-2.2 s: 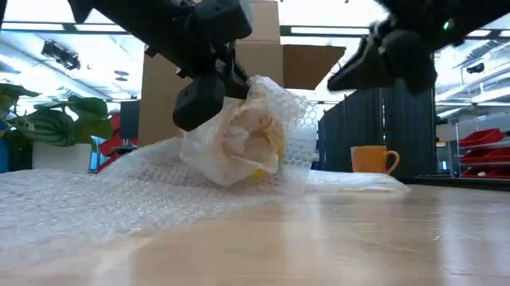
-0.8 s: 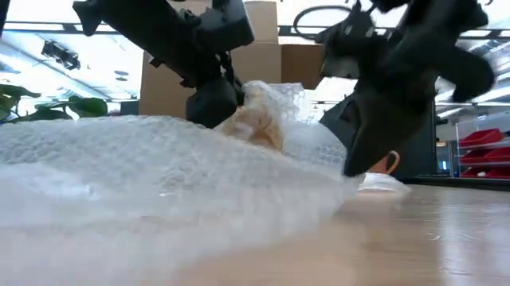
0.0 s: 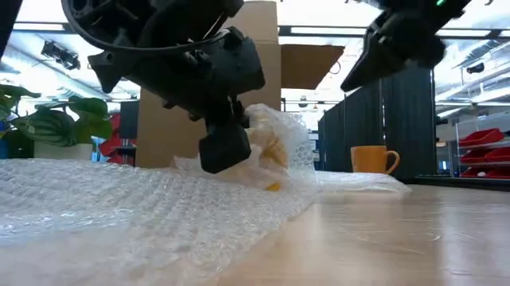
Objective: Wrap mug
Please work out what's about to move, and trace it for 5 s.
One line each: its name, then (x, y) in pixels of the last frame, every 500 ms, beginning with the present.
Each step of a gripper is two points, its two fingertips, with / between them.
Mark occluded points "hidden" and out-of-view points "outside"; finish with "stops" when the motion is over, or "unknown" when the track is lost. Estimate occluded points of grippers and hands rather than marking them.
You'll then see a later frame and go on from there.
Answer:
yellow mug: (253, 154) (253, 154) (259, 154) (261, 155) (261, 156) (269, 154) (265, 153) (261, 153) (260, 154) stops
bubble wrap sheet: (151, 203) (151, 203) (158, 203) (161, 199) (187, 173) (191, 175) (181, 182) (171, 189) (167, 195) (161, 202) (160, 203)
left gripper: (247, 135)/(250, 123) (246, 134)/(249, 122) (249, 105)/(253, 97) (232, 73)/(229, 60) (210, 133)/(213, 125) (228, 161)/(230, 153) (206, 124)/(210, 114) (184, 87)/(190, 76) (234, 97)/(238, 92) (269, 136)/(273, 128) (266, 130)/(271, 124)
right gripper: (344, 91)/(341, 86) (310, 137)/(307, 133) (298, 144)/(295, 138) (307, 140)/(304, 134) (314, 131)/(310, 125) (290, 137)/(286, 130) (284, 147)/(281, 139) (279, 157)/(277, 147) (277, 161)/(274, 152) (280, 157)/(277, 149) (294, 128)/(290, 122)

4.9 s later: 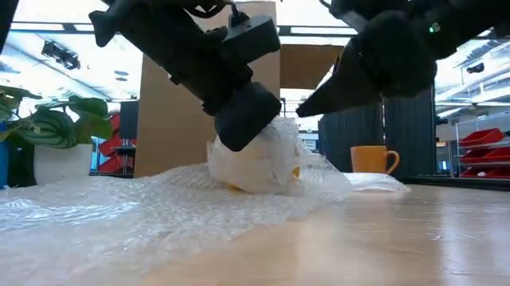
yellow mug: (259, 156) (248, 153) (247, 153) (246, 153) (246, 152) (246, 152) (246, 151) (247, 150) (248, 149) (247, 148) (243, 149)
left gripper: (269, 137)/(273, 130) (255, 101)/(260, 98) (240, 124)/(245, 120) (225, 148)/(231, 142) (219, 155)/(225, 149) (216, 159)/(221, 153) (212, 162)/(217, 157) (209, 165)/(215, 160) (206, 169)/(212, 163) stops
right gripper: (300, 117)/(296, 110) (270, 175)/(265, 168) (264, 169)/(260, 162) (258, 164)/(255, 156) (260, 160)/(257, 148) (264, 157)/(261, 139) (268, 153)/(265, 130) (274, 162)/(269, 143) (280, 175)/(273, 161) (275, 178)/(267, 168) (254, 169)/(248, 157)

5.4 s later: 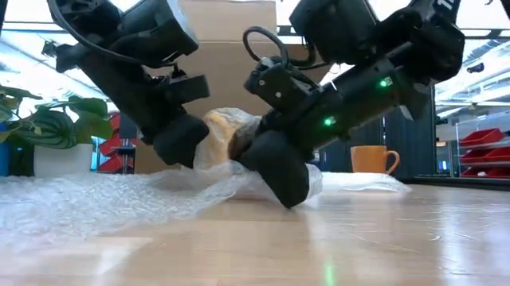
yellow mug: (239, 149) (244, 150) (248, 150) (250, 150) (251, 150) (258, 150) (256, 150) (248, 149) (254, 149) (249, 147) (250, 144)
bubble wrap sheet: (157, 191) (160, 196) (162, 201) (164, 205) (165, 206) (169, 206) (167, 205) (161, 202) (166, 200) (163, 194) (162, 195)
left gripper: (206, 172)/(212, 165) (211, 168)/(216, 161) (215, 164)/(221, 157) (218, 161)/(223, 155) (217, 163)/(223, 157) (219, 163)/(224, 157) (219, 162)/(225, 156) (218, 163)/(223, 157) (218, 164)/(223, 158) (219, 161)/(224, 155) (220, 159)/(226, 153)
right gripper: (237, 161)/(232, 149) (249, 159)/(244, 147) (260, 157)/(256, 146) (263, 155)/(261, 144) (268, 151)/(264, 140) (301, 163)/(292, 151) (309, 161)/(302, 152) (268, 147)/(265, 136) (300, 150)/(294, 141) (266, 145)/(263, 134) (262, 137)/(259, 127)

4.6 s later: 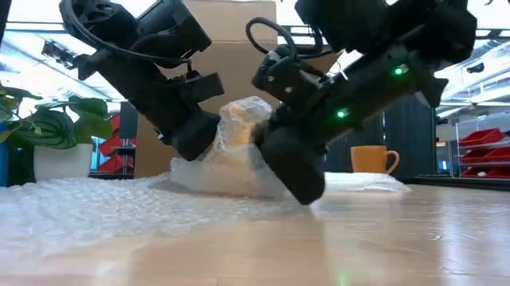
yellow mug: (248, 146) (250, 144) (258, 146) (262, 146) (256, 145) (258, 144) (262, 144) (264, 144) (263, 144) stops
bubble wrap sheet: (162, 193) (163, 195) (170, 197) (171, 198) (165, 174) (165, 177) (166, 188) (167, 195) (167, 195) (164, 182) (176, 198)
left gripper: (219, 160)/(225, 154) (221, 159)/(226, 153) (221, 160)/(227, 154) (223, 158)/(229, 152) (225, 157)/(231, 151) (226, 158)/(231, 152) (226, 160)/(231, 153) (226, 160)/(231, 154) (227, 160)/(232, 153) (228, 160)/(233, 154) (218, 134)/(221, 129)
right gripper: (256, 143)/(253, 132) (263, 136)/(261, 126) (304, 137)/(296, 125) (319, 168)/(311, 157) (273, 143)/(269, 134) (271, 138)/(268, 129) (285, 143)/(280, 132) (330, 123)/(320, 110) (309, 147)/(299, 139) (292, 147)/(288, 135) (292, 137)/(289, 122)

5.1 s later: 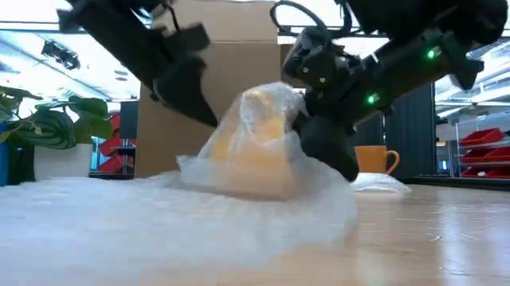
yellow mug: (259, 143) (256, 145) (254, 150) (252, 154) (253, 156) (260, 160) (266, 160) (254, 158) (243, 151) (250, 145) (258, 148)
bubble wrap sheet: (179, 203) (172, 203) (163, 202) (153, 200) (157, 197) (175, 198) (178, 199) (171, 204) (185, 202) (240, 200) (242, 181)
left gripper: (215, 127)/(218, 122) (203, 134)/(207, 129) (193, 148)/(197, 142) (183, 161)/(187, 156) (234, 119)/(238, 108) (245, 127)/(251, 120) (247, 131)/(253, 125) (244, 129)/(250, 122) (239, 126)/(246, 119) (216, 137)/(222, 130) (156, 166)/(165, 158)
right gripper: (292, 135)/(290, 120) (290, 132)/(275, 111) (288, 131)/(258, 105) (285, 131)/(241, 98) (290, 129)/(254, 88) (296, 132)/(282, 85) (343, 132)/(320, 122) (288, 166)/(292, 150) (283, 152)/(282, 132) (283, 136)/(280, 107) (284, 134)/(272, 111)

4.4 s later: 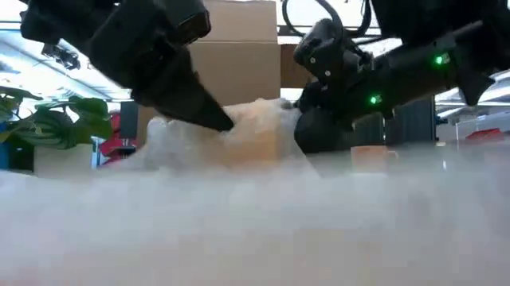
yellow mug: (249, 145) (257, 147) (263, 150) (261, 149) (261, 139) hidden hidden hidden (257, 6) (263, 43) (272, 90)
bubble wrap sheet: (239, 204) (241, 185) (241, 172) (227, 176) (210, 154) (218, 89) (224, 85) (198, 100) (201, 100) (223, 129) (247, 166)
left gripper: (228, 131)/(233, 124) (168, 160)/(177, 152) (135, 178)/(146, 170) (194, 160)/(201, 151) (171, 147)/(184, 132) (140, 42)/(147, 35) outside outside (81, 31)/(89, 26) (135, 46)/(143, 39) (201, 65)/(211, 54)
right gripper: (283, 137)/(282, 106) (284, 134)/(274, 110) (284, 132)/(267, 114) (281, 129)/(266, 111) (283, 122)/(267, 100) outside outside outside outside outside outside

